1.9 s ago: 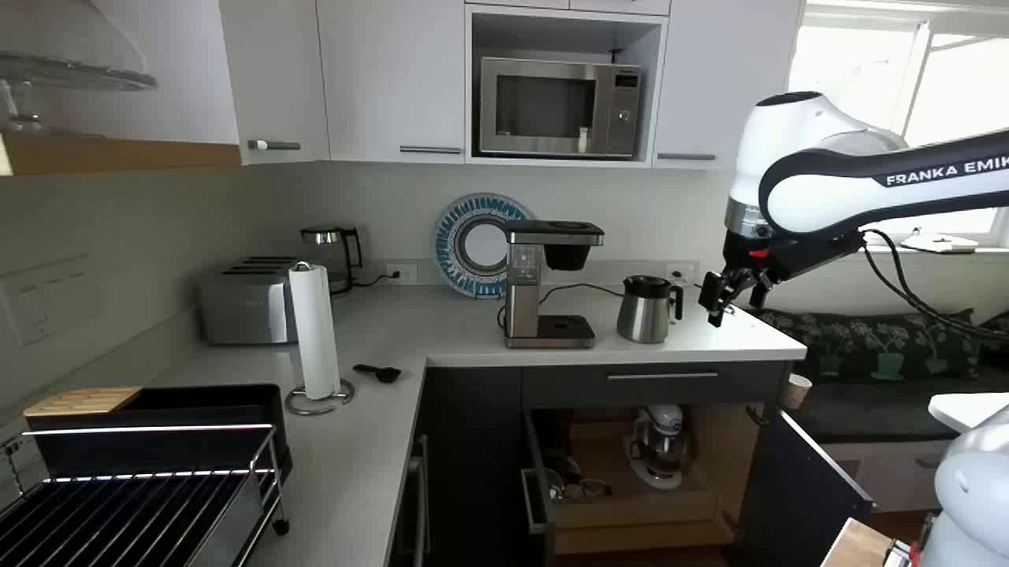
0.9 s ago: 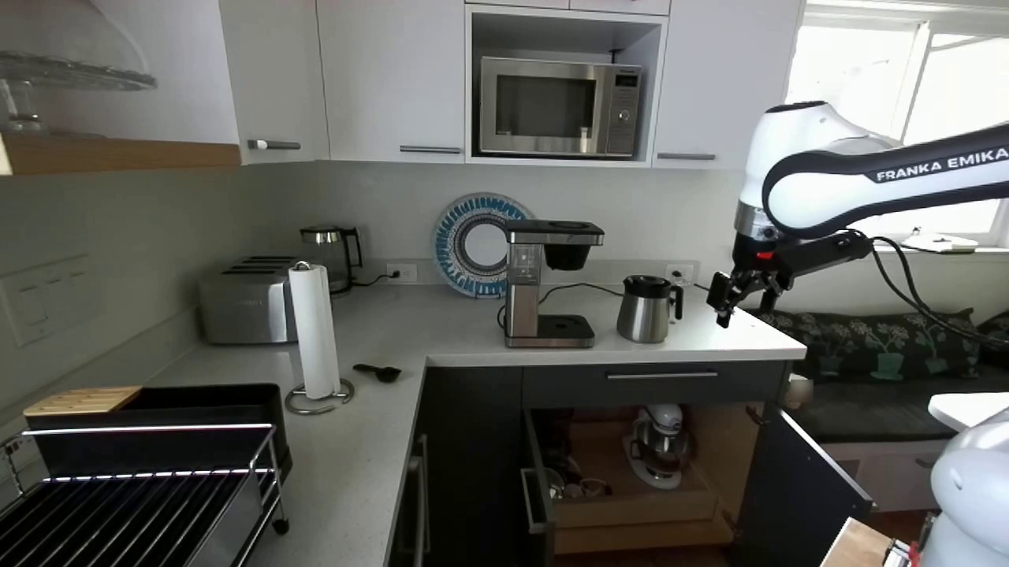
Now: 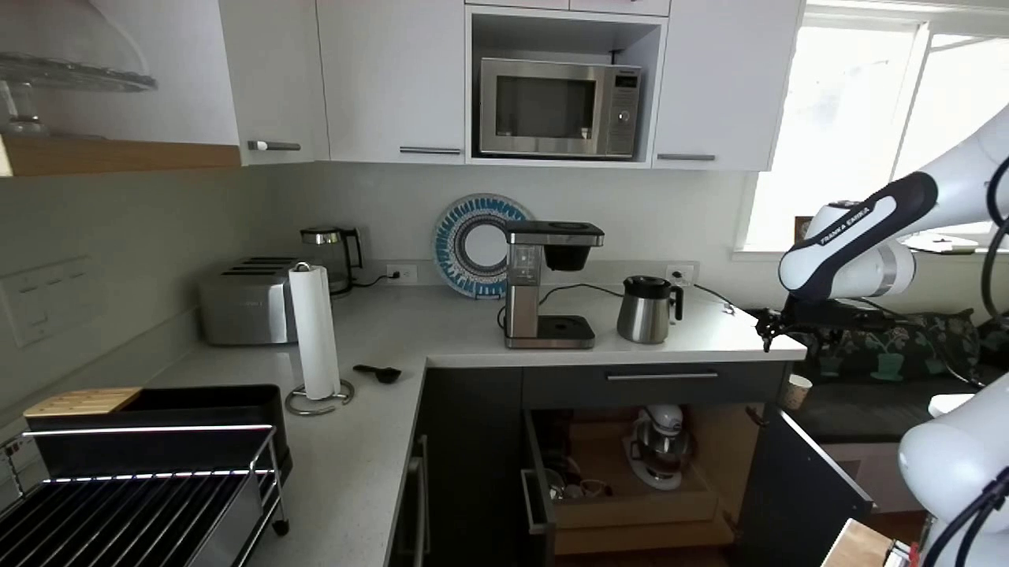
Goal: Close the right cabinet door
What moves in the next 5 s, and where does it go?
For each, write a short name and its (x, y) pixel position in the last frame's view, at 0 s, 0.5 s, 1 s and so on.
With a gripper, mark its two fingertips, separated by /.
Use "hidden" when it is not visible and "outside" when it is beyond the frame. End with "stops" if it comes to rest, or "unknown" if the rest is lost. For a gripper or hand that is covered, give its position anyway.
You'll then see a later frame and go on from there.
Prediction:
dark gray cabinet door: (795, 521) (795, 521) (795, 521) (795, 521) (795, 521) (795, 521) (795, 521) (793, 522) (784, 524) (767, 526) (753, 525)
gripper: (811, 353)/(767, 350) (836, 377)/(791, 369) (852, 390)/(807, 380) (858, 394)/(813, 384) (885, 427)/(843, 412) (879, 454)/(847, 434) (868, 465)/(841, 442) (853, 470)/(830, 448) (830, 471)/(811, 449) (798, 463)/(785, 441) (781, 457)/(769, 436)

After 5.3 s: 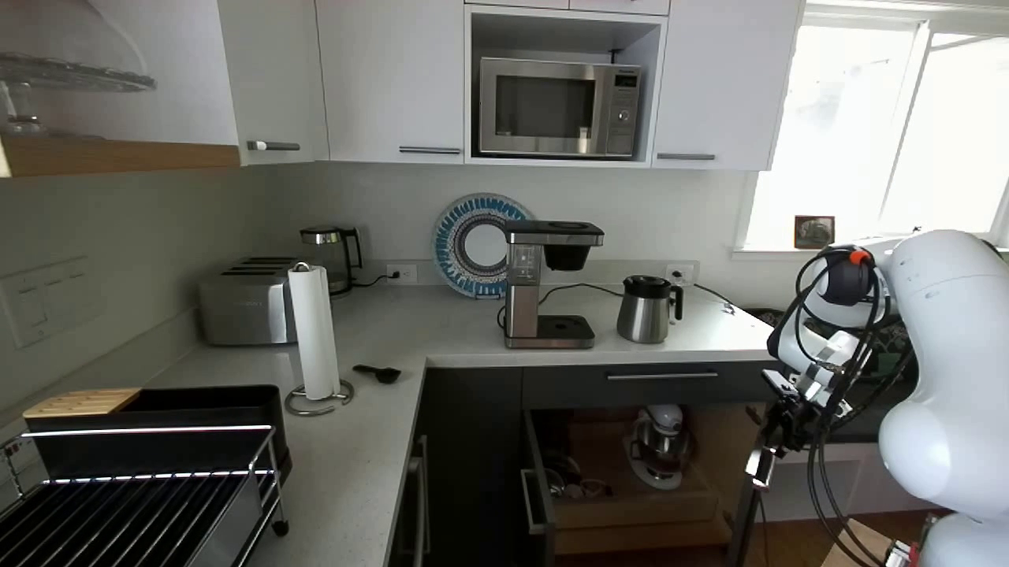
dark gray cabinet door: (746, 524) (746, 524) (746, 524) (746, 524) (742, 523) (732, 518) (722, 513) (715, 506) (708, 498) (705, 491) (703, 485)
gripper: (779, 456)/(766, 437) (779, 456)/(765, 438) (778, 442)/(771, 422) (785, 445)/(782, 425) (770, 462)/(771, 444) (753, 458)/(758, 443) (734, 448)/(742, 436) (762, 455)/(763, 440) (795, 455)/(779, 433) (812, 448)/(783, 421) (822, 432)/(784, 405)

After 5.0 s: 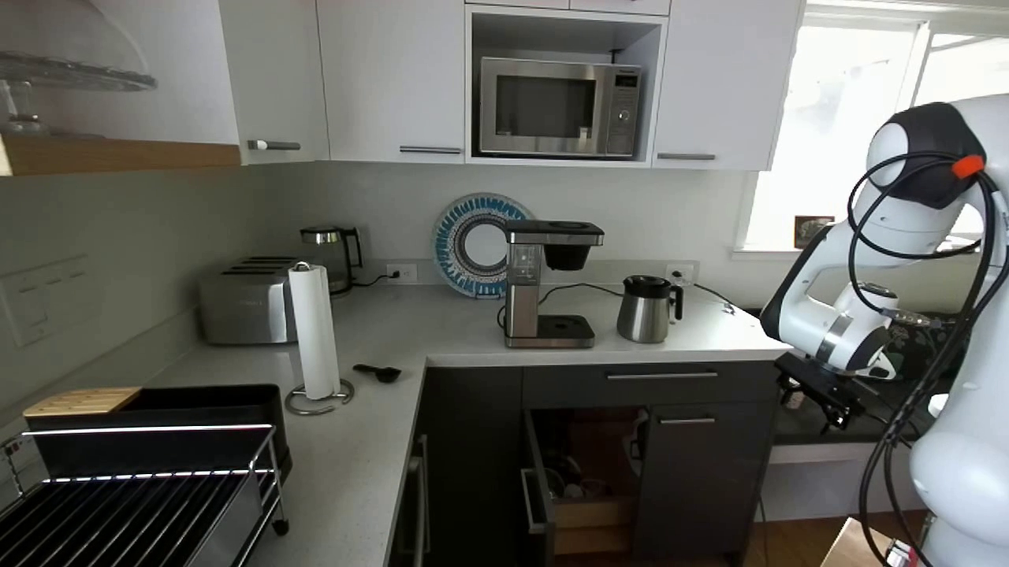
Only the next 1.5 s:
gripper: (822, 432)/(784, 405) (822, 430)/(784, 403) (822, 424)/(778, 402) (816, 404)/(774, 392)

